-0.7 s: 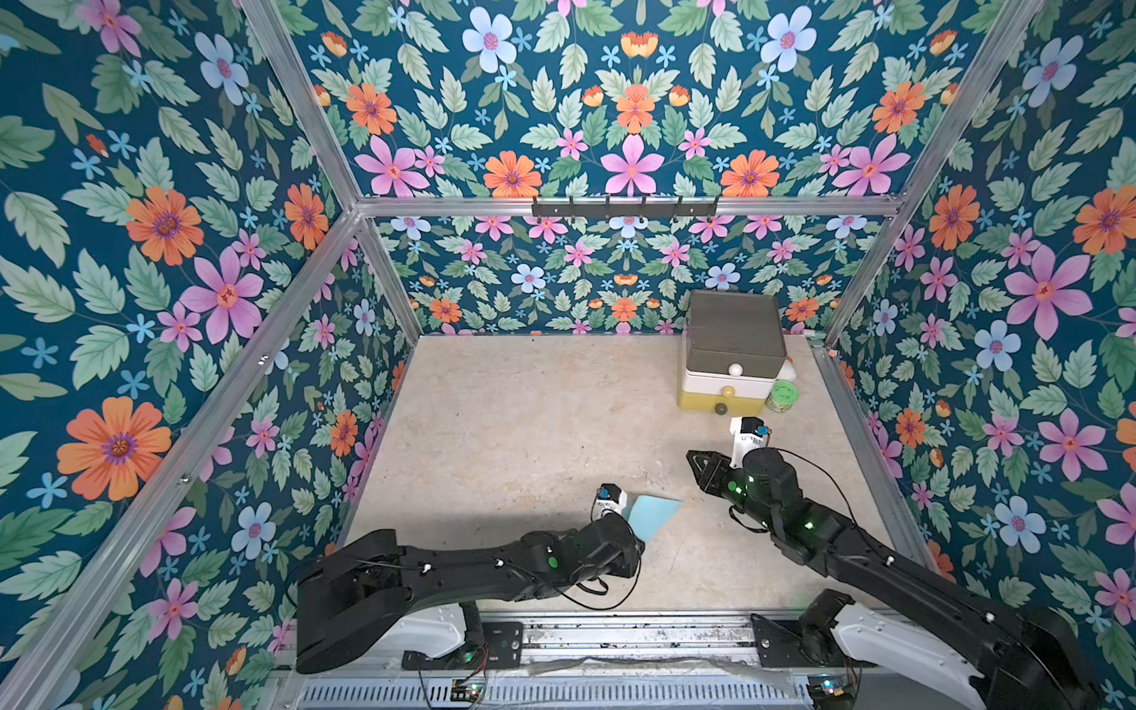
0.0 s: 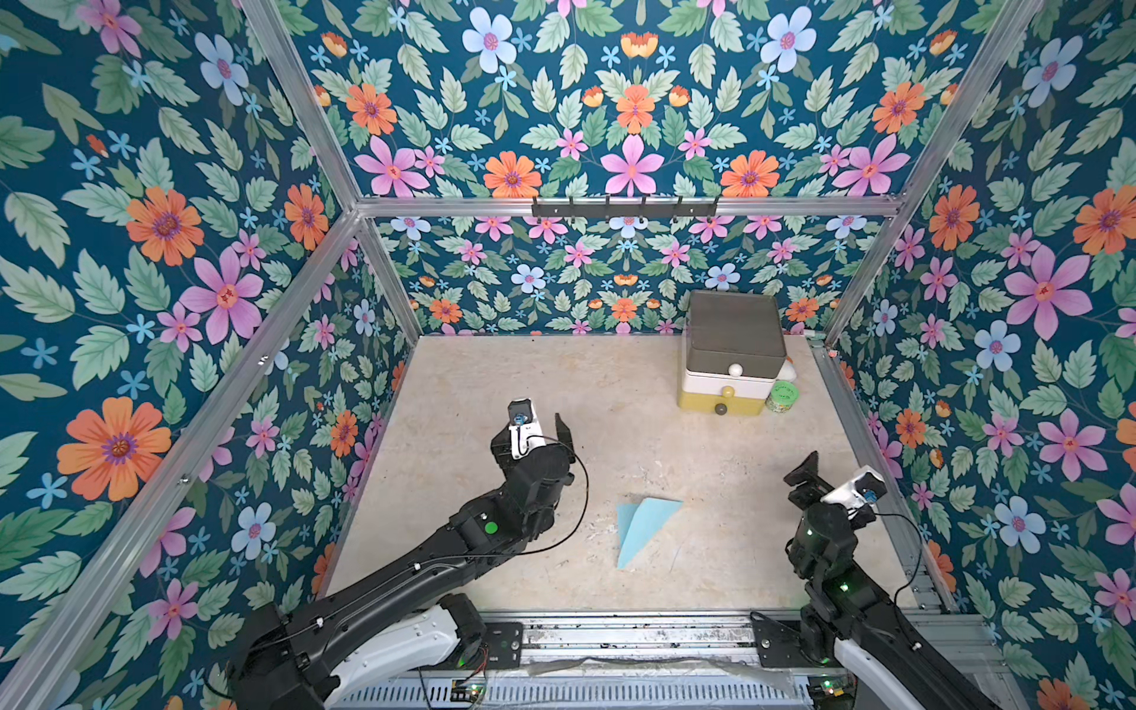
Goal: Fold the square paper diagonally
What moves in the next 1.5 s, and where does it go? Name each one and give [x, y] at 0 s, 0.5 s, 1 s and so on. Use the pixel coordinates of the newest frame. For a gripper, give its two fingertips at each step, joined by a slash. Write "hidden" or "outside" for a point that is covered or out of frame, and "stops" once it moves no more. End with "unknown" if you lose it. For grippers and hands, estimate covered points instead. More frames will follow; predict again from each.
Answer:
left gripper: [495, 438]/[557, 414] [444, 447]/[497, 435] [431, 442]/[479, 427] [437, 434]/[484, 422]
right gripper: [817, 451]/[870, 483] [815, 440]/[859, 461] [793, 424]/[843, 440] [789, 421]/[838, 436]

